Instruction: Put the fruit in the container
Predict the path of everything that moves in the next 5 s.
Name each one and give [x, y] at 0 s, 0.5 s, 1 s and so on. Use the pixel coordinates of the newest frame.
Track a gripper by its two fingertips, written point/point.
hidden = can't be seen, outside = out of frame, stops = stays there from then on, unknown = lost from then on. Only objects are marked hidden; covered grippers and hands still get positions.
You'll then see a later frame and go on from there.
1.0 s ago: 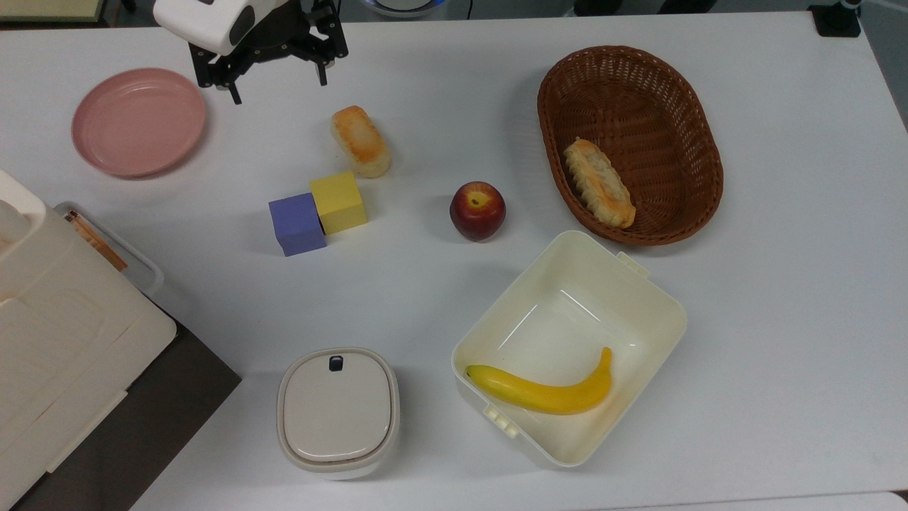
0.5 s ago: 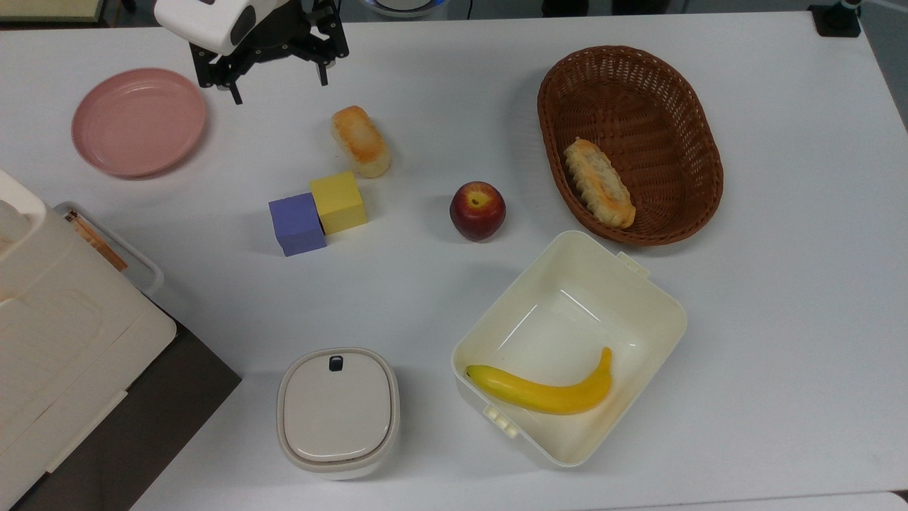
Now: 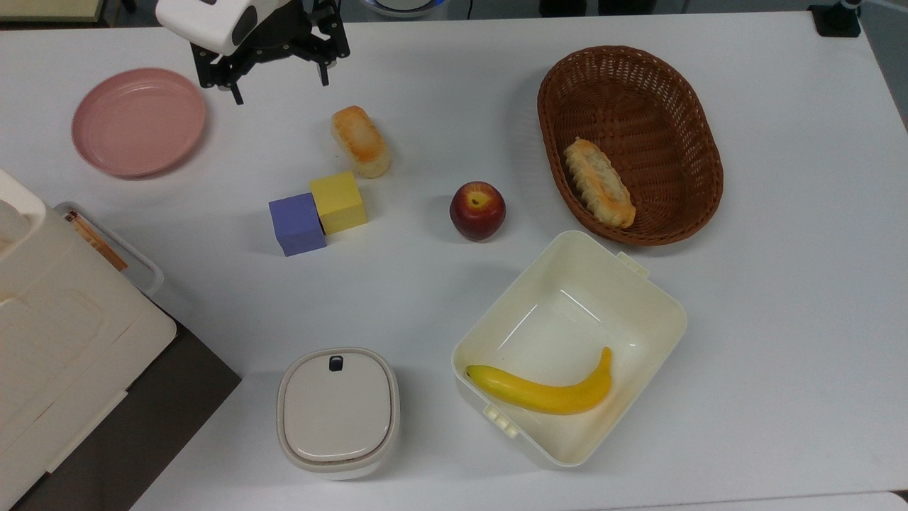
red apple: [478, 210] [478, 210] [478, 210] [478, 210] [478, 210] [478, 210] [478, 210] [478, 210] [478, 210] [477, 211] [510, 225]
gripper: [242, 96]/[319, 79] [242, 96]/[320, 79] [243, 96]/[320, 79] [243, 96]/[321, 80] [250, 99]/[327, 82] [304, 120]/[377, 102] [419, 180]/[484, 173] [462, 211]/[523, 207] [446, 218]/[505, 215] [451, 219]/[503, 216] [477, 224]/[541, 229]

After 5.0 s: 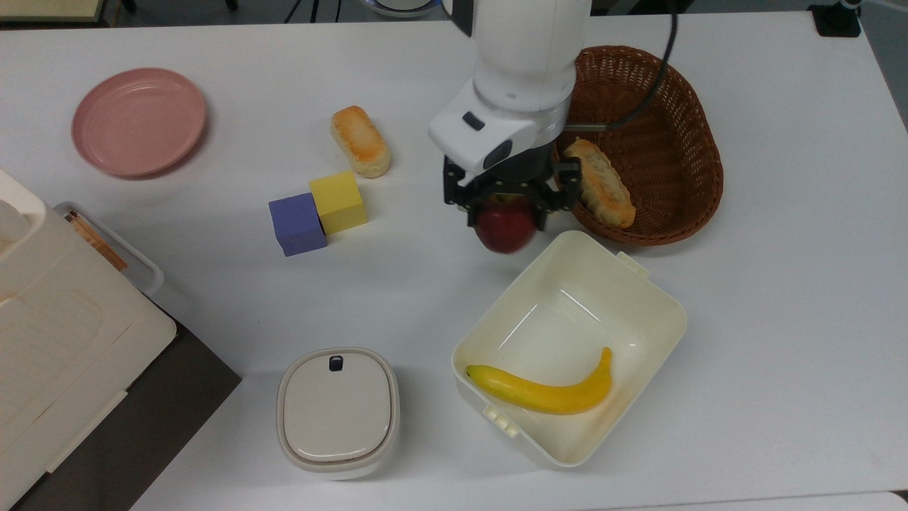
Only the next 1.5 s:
red apple: [505, 221] [576, 266] [575, 302] [569, 298]
gripper: [471, 220]/[534, 224] [547, 262]/[619, 273] [506, 229]/[582, 243] [406, 140]/[481, 139]

